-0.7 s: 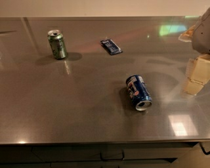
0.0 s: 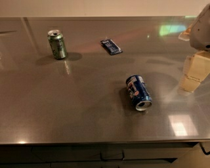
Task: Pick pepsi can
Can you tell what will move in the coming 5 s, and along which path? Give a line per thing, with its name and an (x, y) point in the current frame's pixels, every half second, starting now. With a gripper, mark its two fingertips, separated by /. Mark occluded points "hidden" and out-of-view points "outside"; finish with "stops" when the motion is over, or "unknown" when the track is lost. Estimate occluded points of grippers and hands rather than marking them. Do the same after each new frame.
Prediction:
blue Pepsi can: (138, 93) (138, 93) (138, 93) (138, 93) (138, 93) (138, 93) (138, 93) (138, 93) (140, 89) (143, 82) (146, 67)
robot gripper: (182, 93)/(180, 38) (160, 90)/(171, 44) (139, 87)/(162, 50) (123, 86)/(157, 57) (118, 88)/(161, 68) (113, 91)/(164, 79) (114, 94)/(163, 87) (123, 96)/(156, 92) (130, 93)/(153, 90) (133, 86)/(156, 82) (135, 72)/(159, 67)

